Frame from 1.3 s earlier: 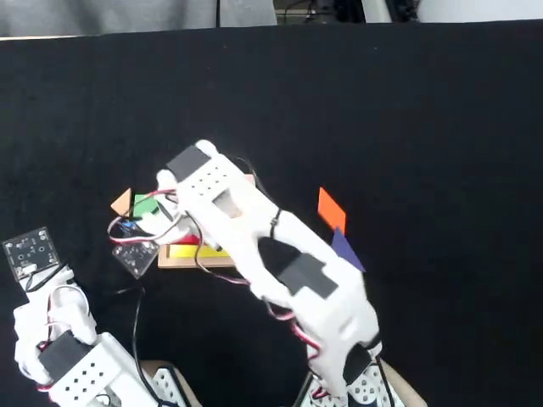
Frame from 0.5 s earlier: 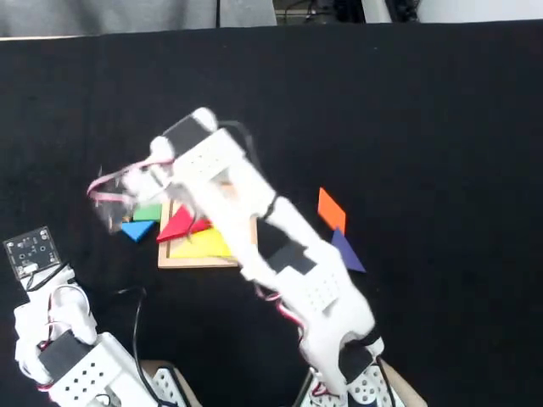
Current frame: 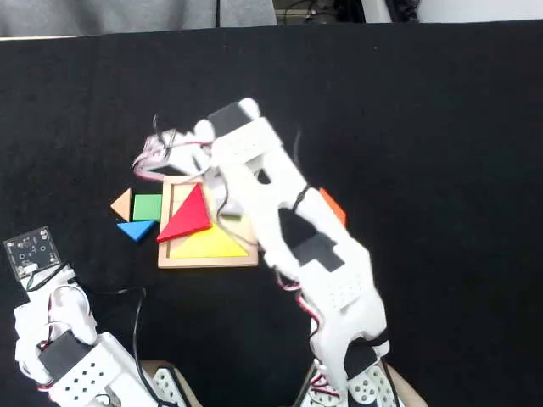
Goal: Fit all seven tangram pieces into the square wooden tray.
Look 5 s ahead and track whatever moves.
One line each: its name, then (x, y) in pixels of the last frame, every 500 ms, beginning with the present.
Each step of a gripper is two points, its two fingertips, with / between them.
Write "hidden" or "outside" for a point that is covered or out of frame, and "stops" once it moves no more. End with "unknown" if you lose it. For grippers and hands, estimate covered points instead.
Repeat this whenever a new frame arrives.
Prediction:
right gripper: (212, 195)/(217, 183) (208, 206)/(214, 196) (205, 217)/(211, 209) (203, 225)/(209, 217) (206, 218)/(212, 210) (212, 199)/(219, 192) (199, 194)/(206, 187) (192, 194)/(198, 187) (193, 200)/(200, 192) (196, 208)/(202, 200) (202, 204)/(209, 197)

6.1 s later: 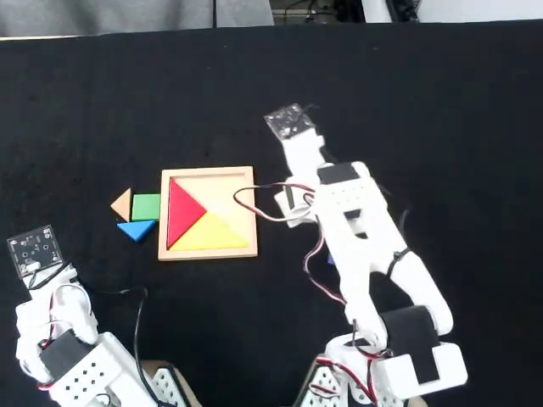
orange parallelogram: hidden (332, 211) (334, 211) (337, 211) (342, 211) (350, 212) (357, 213) (360, 212) (359, 214) (322, 216) (262, 219)
right gripper: (307, 212)/(321, 205) (327, 213)/(343, 207) (330, 215)/(348, 206) (330, 216)/(349, 204) (333, 216)/(353, 203) (341, 212)/(361, 201) (350, 209)/(370, 200) (350, 210)/(371, 201) (349, 212)/(368, 203) (314, 213)/(331, 206) (253, 214)/(271, 210)

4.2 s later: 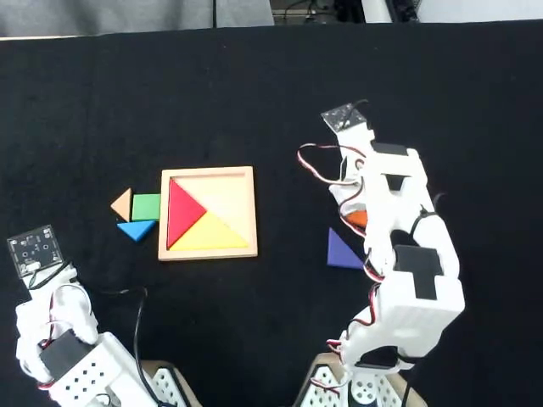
orange parallelogram: (359, 215) (298, 217) (247, 220) (235, 224) stops
right gripper: (350, 213)/(367, 203) (290, 213)/(307, 207) (238, 214)/(256, 211) (227, 215)/(246, 215) (227, 215)/(246, 215) (227, 216)/(247, 214) (226, 216)/(248, 214) (222, 203)/(244, 200) (223, 199)/(240, 194) (227, 200)/(241, 195) (229, 191)/(242, 185)

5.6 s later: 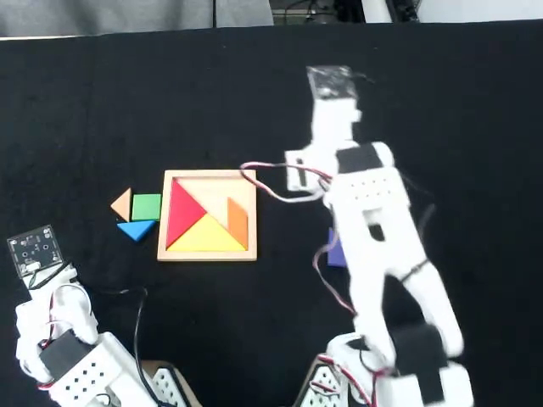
purple triangle: (342, 254) (342, 254) (342, 254) (342, 254) (342, 254) (342, 254) (341, 262) (339, 269) (339, 275) (333, 292) (333, 292)
right gripper: (317, 183)/(331, 183) (333, 225)/(347, 225) (346, 235)/(360, 233) (352, 267)/(364, 260) (353, 261)/(365, 254) (365, 257)/(377, 251) (358, 252)/(369, 245) (351, 249)/(362, 242) (354, 263)/(364, 255) (351, 280)/(361, 269) (330, 291)/(342, 275)

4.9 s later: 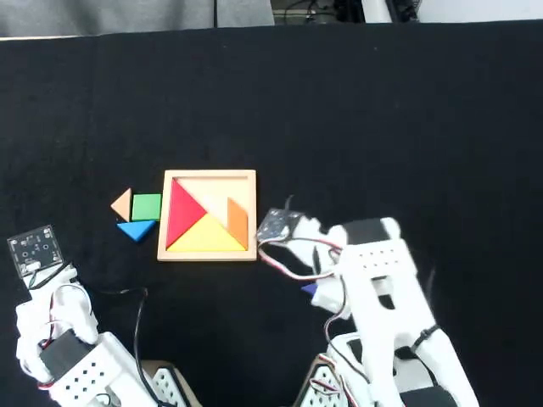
purple triangle: (333, 292) (333, 292) (333, 292) (334, 290) hidden (254, 181) (250, 181) (245, 181) (240, 181) (238, 186) (238, 187)
right gripper: (331, 290)/(342, 275) (327, 296)/(341, 275) (326, 299)/(340, 277) (327, 296)/(340, 277) (320, 259)/(333, 240) (274, 204)/(288, 187) (243, 183)/(257, 167) (236, 183)/(251, 167) (231, 182)/(245, 167) (229, 186)/(243, 171) (227, 187)/(243, 171)

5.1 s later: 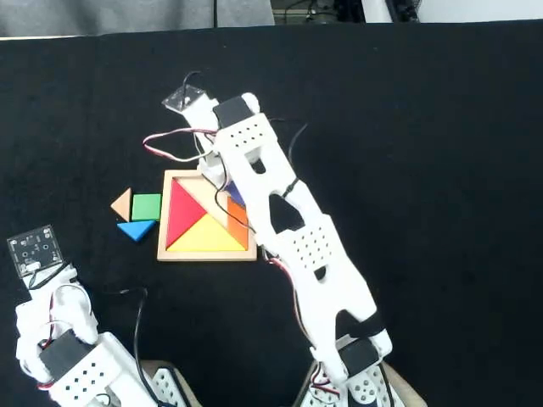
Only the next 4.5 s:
left gripper: (59, 285)/(67, 282) (59, 285)/(67, 282) (59, 285)/(67, 282) (59, 285)/(67, 282) (59, 285)/(67, 282) (59, 285)/(67, 282) (64, 282)/(72, 280) (76, 257)/(86, 256) (88, 227)/(101, 227) (101, 196)/(117, 197)
right gripper: (227, 187)/(243, 171) (222, 181)/(237, 167) (222, 180)/(235, 167) (229, 183)/(242, 170) (243, 158)/(256, 147) (272, 154)/(285, 145) (295, 205)/(308, 197) (310, 221)/(323, 215) (323, 226)/(337, 222) (337, 231)/(350, 228)

